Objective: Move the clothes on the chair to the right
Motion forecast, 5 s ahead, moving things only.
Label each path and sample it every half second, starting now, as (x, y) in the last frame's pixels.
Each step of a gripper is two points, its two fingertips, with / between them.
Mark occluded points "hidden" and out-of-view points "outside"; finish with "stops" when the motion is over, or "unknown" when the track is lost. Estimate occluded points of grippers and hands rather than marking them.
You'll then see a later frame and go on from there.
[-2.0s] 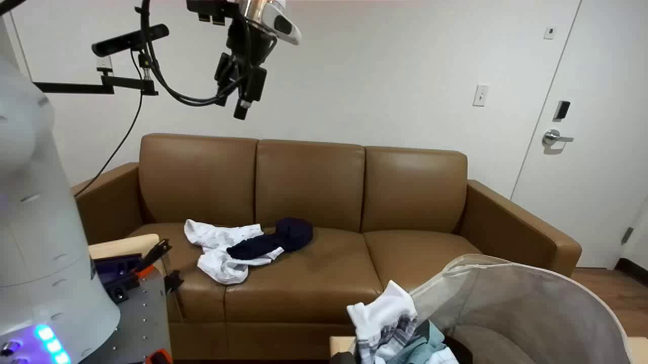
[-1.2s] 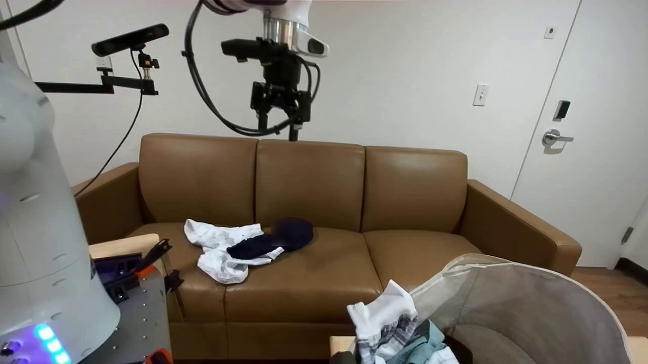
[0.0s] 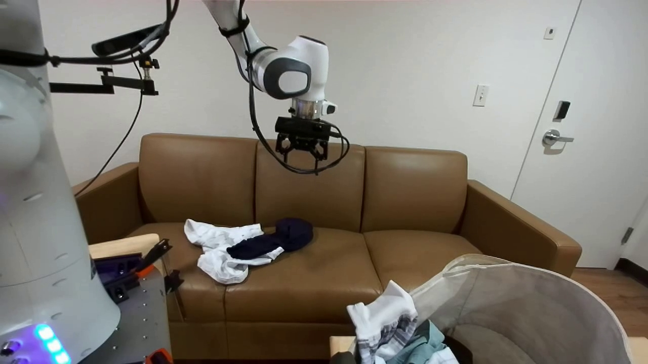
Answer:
gripper: (314, 170)/(286, 165) (281, 197)/(257, 195) (272, 227)/(251, 228) (274, 227)/(254, 228) (257, 246)/(240, 244) (253, 247)/(241, 246) (256, 239)/(253, 239) (283, 225)/(282, 225) (275, 232)/(268, 233) (264, 247)/(249, 243) (267, 258)/(250, 258)

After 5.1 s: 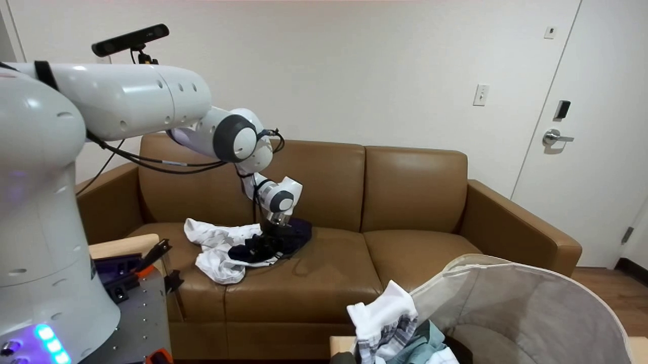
white garment: (225, 250) (228, 247) (234, 243) (244, 239) (261, 239) (299, 246) (327, 253) (322, 252) stops
navy blue garment: (275, 240) (280, 238) (285, 232) (292, 224) (303, 223) (336, 233) (364, 242) (356, 240) (349, 239) stops
gripper: (268, 258)/(252, 259) (271, 255)/(263, 257) (274, 243)/(272, 244) (281, 221)/(278, 222) (298, 219)/(296, 220) (341, 229)/(338, 230) (350, 231)/(347, 233) (320, 229)/(314, 232) (302, 229)/(288, 233) (301, 220)/(285, 223) (300, 210)/(284, 213)

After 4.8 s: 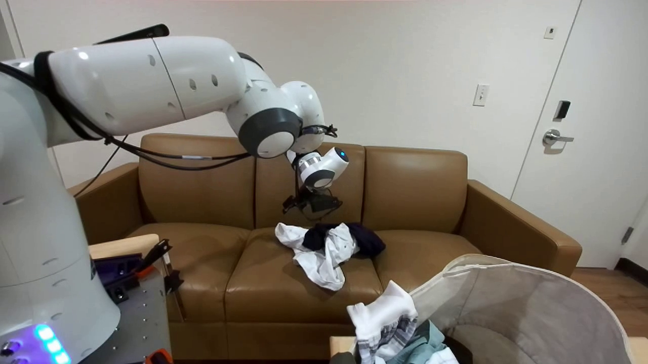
gripper: (300, 210)/(285, 213) (306, 216)/(289, 217) (321, 199)/(301, 198) (325, 196)/(302, 196) (339, 186)/(315, 192) (323, 182)/(298, 192) (319, 183)/(295, 192) (328, 187)/(305, 192) (307, 202)/(295, 201) (284, 211)/(280, 199) (274, 215)/(264, 201)

